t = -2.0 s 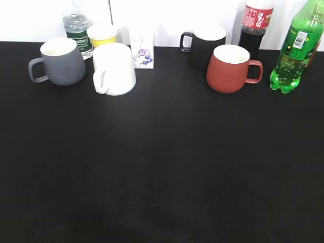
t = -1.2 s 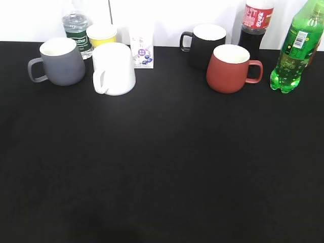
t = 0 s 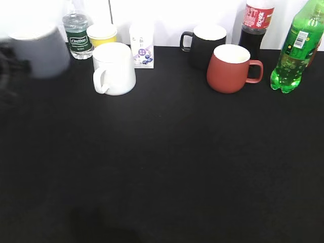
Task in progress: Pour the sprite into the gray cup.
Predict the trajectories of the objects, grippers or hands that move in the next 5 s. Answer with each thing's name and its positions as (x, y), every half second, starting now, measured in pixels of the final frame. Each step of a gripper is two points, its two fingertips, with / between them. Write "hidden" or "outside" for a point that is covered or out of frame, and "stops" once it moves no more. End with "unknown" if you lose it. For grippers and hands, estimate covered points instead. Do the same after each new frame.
gray mug: (35, 48) (74, 90) (74, 89) (75, 90) (79, 94) (86, 104) (88, 110) (89, 113) (90, 111) (90, 111) (79, 99)
green Sprite bottle: (299, 45) (299, 45) (299, 45) (299, 44) (295, 38) (256, 16) (191, 33) (154, 42) (152, 40) (152, 37) (166, 27)
robot's left gripper: (13, 48)/(17, 48) (51, 77)/(55, 78) (50, 74)/(54, 75) (50, 74)/(54, 75) (55, 75)/(59, 77) (70, 81)/(73, 82) (74, 89)/(78, 91) (69, 84)/(73, 87) stops
robot's right gripper: outside outside (317, 63)/outside (282, 57)/(310, 56) (278, 59)/(295, 58) (213, 36)/(232, 20) (172, 51)/(179, 28) (177, 37)/(180, 12) (179, 25)/(180, 0) (179, 23)/outside (176, 30)/(186, 6)

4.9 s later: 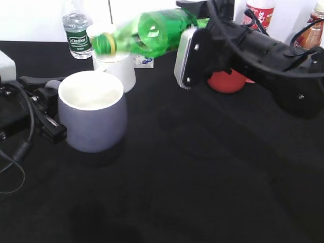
gray mug: (90, 111) (47, 65) (54, 61) (58, 59) stops
green Sprite bottle: (153, 32) (206, 10) (270, 8) (310, 7) (308, 15) (292, 34) (290, 38) stops
robot's left gripper: (70, 84)/(74, 86) (14, 50)/(18, 51) (35, 57)/(38, 57) (32, 65)/(42, 66) (1, 53)/(14, 55) (8, 54)/(21, 56) (5, 52)/(19, 54) outside/(8, 134) outside outside outside
robot's right gripper: (178, 30)/(183, 5) (182, 13)/(202, 5) (277, 11)/(298, 11) (286, 10)/(307, 10) (282, 39)/(300, 40) (270, 52)/(292, 52) (270, 62)/(295, 61) (272, 41)/(302, 38) (321, 113)/outside outside outside

